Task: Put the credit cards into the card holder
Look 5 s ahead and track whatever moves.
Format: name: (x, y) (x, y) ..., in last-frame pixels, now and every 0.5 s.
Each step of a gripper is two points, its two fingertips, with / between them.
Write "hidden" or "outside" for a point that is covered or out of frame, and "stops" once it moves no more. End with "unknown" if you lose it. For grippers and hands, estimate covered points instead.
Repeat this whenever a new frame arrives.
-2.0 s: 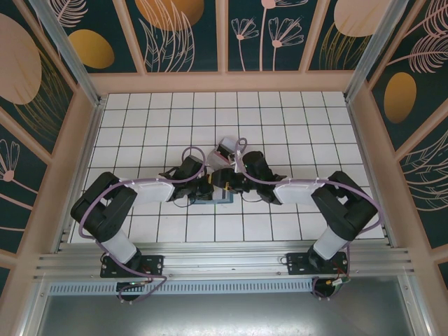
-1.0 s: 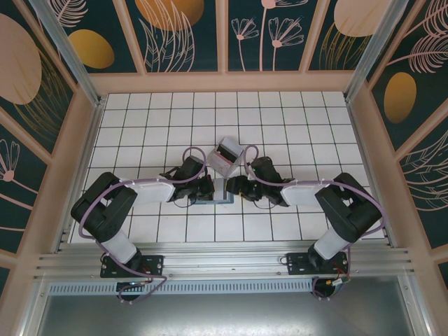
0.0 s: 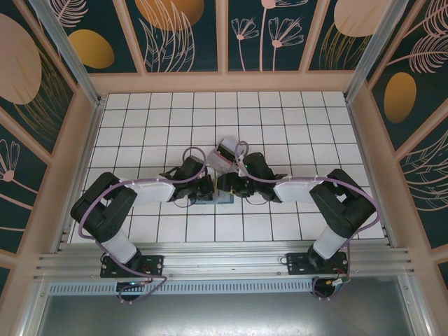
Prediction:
blue card holder: (212, 191) (212, 191) (212, 191) (212, 191) (212, 191) (213, 190) (213, 188) (214, 186) (217, 187) stops
robot's left gripper: (212, 190)/(212, 189) (207, 183)/(208, 183) (185, 193)/(190, 191) (182, 196)/(189, 194) (183, 191)/(187, 189) (186, 189)/(186, 189) (190, 177)/(191, 177) (195, 174)/(195, 174) (202, 176)/(203, 175) (208, 175)/(208, 174) (206, 174)/(207, 174)
robot's right gripper: (216, 186)/(225, 189) (219, 185)/(228, 188) (221, 184)/(230, 187) (223, 184)/(233, 187) (223, 185)/(233, 187) (223, 185)/(233, 188) (209, 187)/(218, 189) (207, 187)/(215, 190) (211, 185)/(217, 189) (215, 185)/(221, 190) (216, 185)/(222, 191)

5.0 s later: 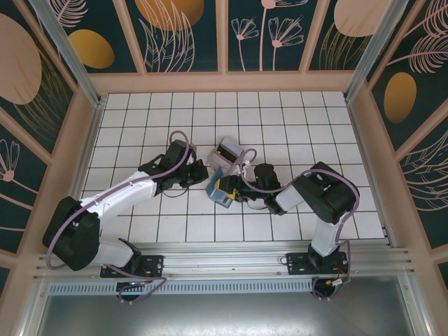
robot's left gripper: (206, 174)/(207, 174) (198, 180)/(198, 180) (197, 180)/(197, 180) (197, 180)/(197, 180) (197, 180)/(197, 180) (197, 180)/(198, 179) (186, 186)/(197, 182) (190, 193)/(195, 191) stops
robot's right gripper: (216, 185)/(222, 191) (218, 187)/(227, 192) (220, 186)/(230, 191) (222, 188)/(233, 192) (222, 186)/(232, 190) (222, 184)/(233, 188) (223, 190)/(235, 193) (220, 187)/(233, 191) (212, 186)/(224, 188) (205, 188)/(216, 191) (196, 179)/(206, 182)

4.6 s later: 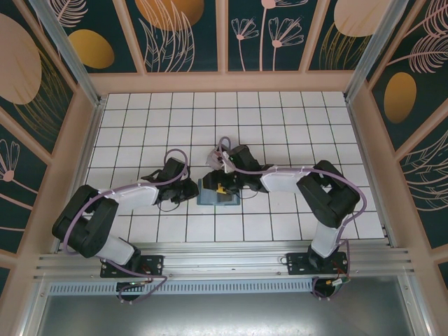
white card with black stripe: (232, 146) hidden hidden (232, 146) (232, 145) (232, 144) (232, 143) (233, 142) (236, 138) (236, 149) (231, 178)
robot's left gripper: (193, 194)/(197, 192) (192, 192)/(198, 189) (183, 187)/(195, 182) (192, 150)/(206, 146) (202, 157)/(214, 153) (204, 157)/(215, 153) (204, 157)/(215, 153) (203, 160)/(214, 157) (203, 160)/(214, 157) (200, 157)/(212, 153) (186, 185)/(198, 181)
robot's right gripper: (202, 186)/(213, 189) (196, 179)/(206, 182) (218, 151)/(232, 151) (234, 143)/(249, 142) (233, 145)/(246, 143) (234, 144)/(243, 143) (235, 142)/(243, 141) (237, 141)/(240, 141) (239, 138)/(240, 137) (239, 135)/(240, 135) (231, 195)/(232, 195)

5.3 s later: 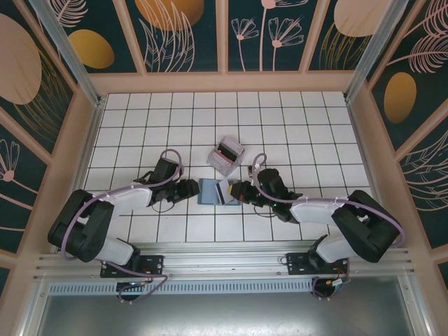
white card with black stripe: (225, 191) (225, 192) (224, 190) (221, 189) (215, 190) (213, 191) (213, 191) (211, 189) (207, 183) hidden hidden
robot's left gripper: (188, 194)/(198, 190) (192, 193)/(198, 190) (197, 194)/(199, 193) (200, 195)/(201, 194) (200, 195)/(201, 195) (200, 195)/(201, 195) (199, 195)/(200, 195) (199, 192)/(200, 192) (200, 182)/(202, 181) (211, 189)/(217, 187) (215, 185)/(227, 181)
robot's right gripper: (230, 190)/(230, 190) (230, 191)/(230, 192) (227, 188)/(227, 189) (227, 186)/(227, 187) (219, 190)/(219, 190) (218, 186)/(227, 188) (246, 178)/(255, 181) (235, 186)/(243, 189) (223, 186)/(229, 190) (218, 188)/(223, 191) (227, 187)/(232, 191)

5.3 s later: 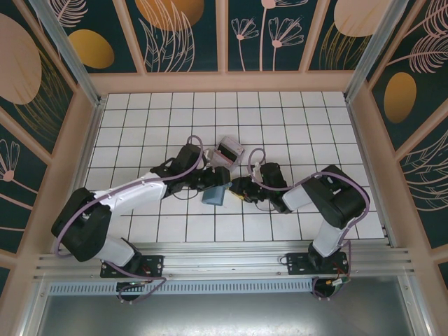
blue card holder: (214, 192) (215, 191) (216, 190) (218, 190) (216, 190) (225, 187) (238, 188) (249, 194) (238, 198) (235, 198) (234, 198)
robot's left gripper: (216, 183)/(230, 178) (205, 180)/(214, 179) (209, 189)/(215, 188) (212, 188)/(214, 188) (210, 190)/(211, 189) (194, 190)/(199, 188) (187, 188)/(193, 186) (187, 187)/(192, 185) (185, 187)/(192, 185) (190, 193)/(197, 190) (198, 196)/(205, 193)
robot's right gripper: (228, 187)/(233, 191) (232, 185)/(237, 189) (228, 183)/(234, 187) (220, 182)/(227, 188) (220, 189)/(224, 191) (224, 188)/(225, 188) (250, 172)/(251, 172) (235, 191)/(237, 190) (214, 200)/(223, 195) (250, 175)/(253, 175) (238, 190)/(242, 191)

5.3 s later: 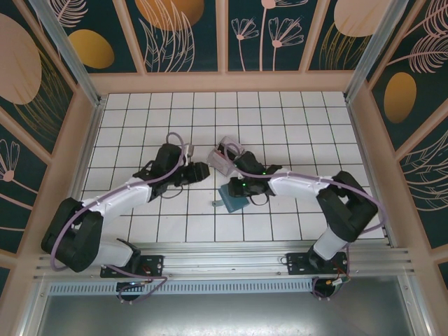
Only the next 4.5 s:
blue card holder: (233, 197) (233, 197) (231, 198) (219, 200) (207, 211) (205, 213) (207, 209) (209, 204) (211, 199) (215, 200)
robot's left gripper: (202, 173)/(209, 171) (235, 163)/(241, 163) (242, 181)/(248, 183) (222, 184)/(228, 185) (202, 198)/(208, 198) (192, 193)/(198, 192) (189, 182)/(196, 181) (191, 191)/(198, 189) (196, 192)/(202, 190) (200, 196)/(206, 194)
robot's right gripper: (231, 190)/(236, 190) (249, 205)/(253, 206) (242, 215)/(246, 217) (239, 200)/(243, 202) (215, 175)/(218, 176) (209, 208)/(213, 207) (209, 208)/(213, 208) (223, 188)/(229, 189) (235, 208)/(242, 211) (226, 199)/(232, 202)

